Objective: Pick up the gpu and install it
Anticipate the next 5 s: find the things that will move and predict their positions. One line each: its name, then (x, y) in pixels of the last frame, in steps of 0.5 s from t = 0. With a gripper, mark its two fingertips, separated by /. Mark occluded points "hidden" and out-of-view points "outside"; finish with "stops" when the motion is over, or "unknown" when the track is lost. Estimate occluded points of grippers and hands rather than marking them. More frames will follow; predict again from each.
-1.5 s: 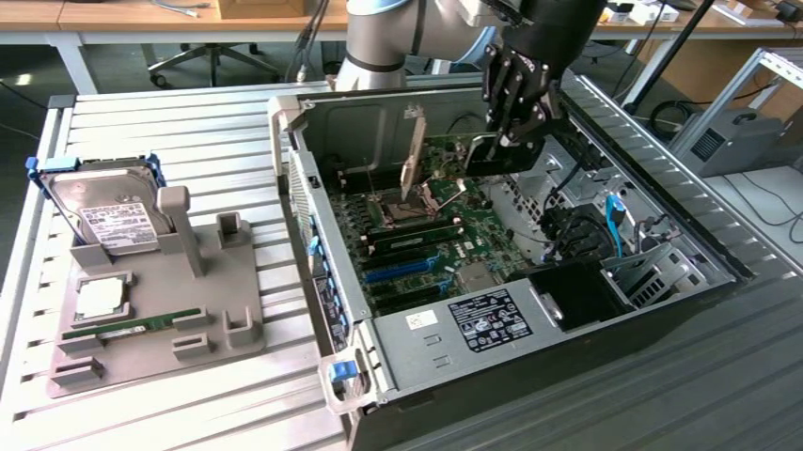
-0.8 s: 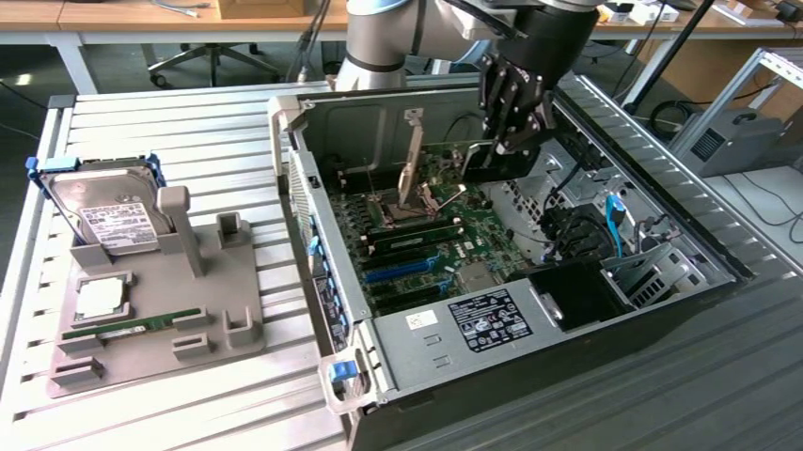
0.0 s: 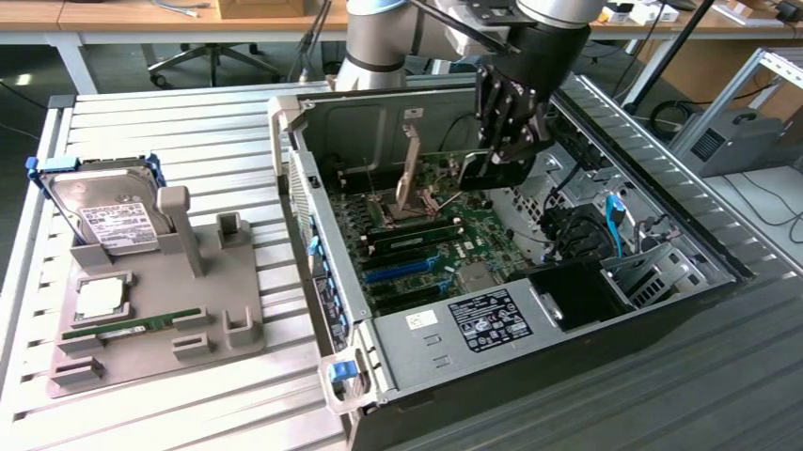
graphics card with black heatsink: (467, 164) (465, 168) (463, 171) (462, 172) (461, 174) (461, 176) (455, 183) (448, 190) (441, 198) (435, 205) (433, 208)
gripper: (485, 156)/(491, 167) (483, 160)/(489, 171) (482, 163)/(488, 173) (482, 163)/(488, 174) (482, 165)/(488, 175) (481, 166)/(487, 177) (472, 168)/(477, 179) (457, 171)/(463, 182) (456, 189)/(461, 200) (454, 195)/(459, 207) (452, 199)/(457, 210)

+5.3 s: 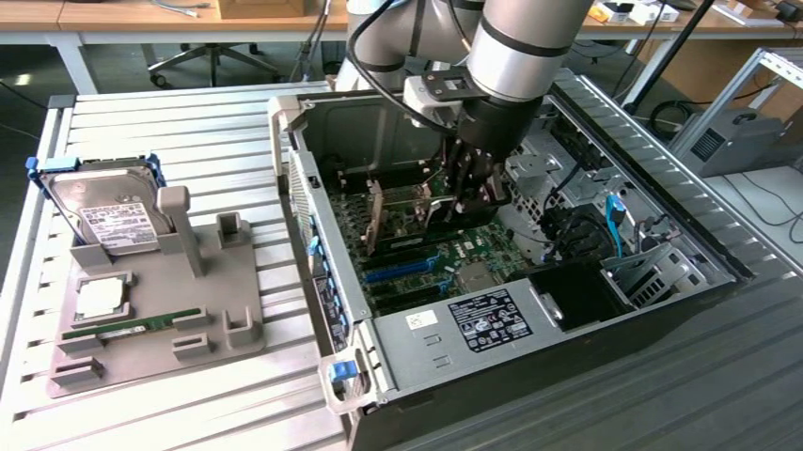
graphics card with black heatsink: (432, 209) (430, 212) (428, 214) (427, 216) (426, 218) (424, 220) (422, 223) (420, 225) stops
gripper: (451, 201)/(456, 212) (450, 204)/(455, 215) (449, 208)/(454, 219) (448, 208)/(453, 220) (445, 209)/(449, 220) (444, 212)/(449, 223) (443, 216)/(448, 227) (439, 217)/(444, 229) (437, 218)/(441, 230) stops

